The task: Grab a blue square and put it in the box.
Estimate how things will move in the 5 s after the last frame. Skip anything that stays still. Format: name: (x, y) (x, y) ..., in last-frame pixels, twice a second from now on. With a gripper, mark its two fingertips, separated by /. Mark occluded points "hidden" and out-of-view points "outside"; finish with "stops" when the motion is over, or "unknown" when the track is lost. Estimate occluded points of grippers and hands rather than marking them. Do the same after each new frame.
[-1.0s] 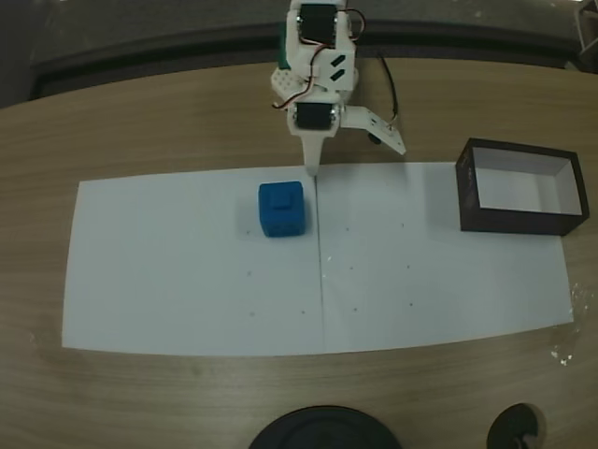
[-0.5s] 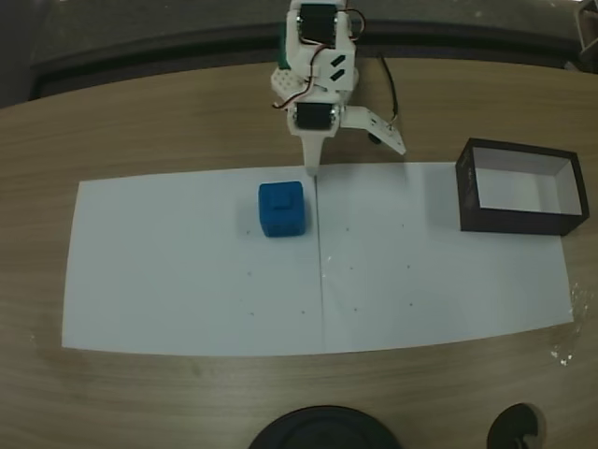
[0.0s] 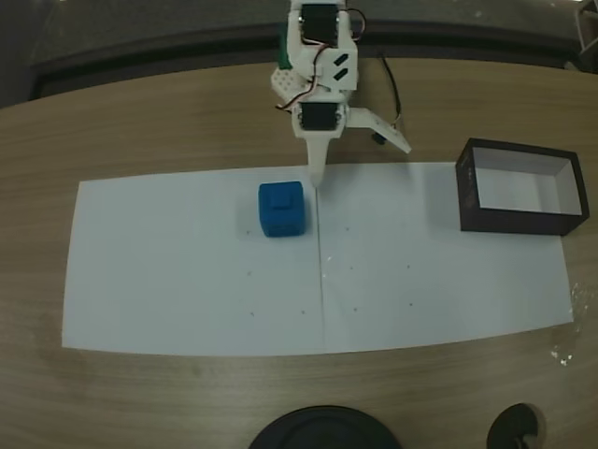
blue cube: (282, 210) (282, 210) (282, 210) (282, 210) (296, 213) (389, 185) (534, 138) (534, 167) (501, 181) stops
white gripper: (316, 186)/(316, 166) (296, 190)/(299, 155) (294, 219)/(296, 175) (281, 237)/(285, 198) (301, 234)/(302, 196) (403, 196)/(386, 171) (560, 134)/(517, 133) (560, 166)/(519, 159) (559, 158)/(519, 150) (404, 101)/(390, 89) (312, 92)/(313, 79)

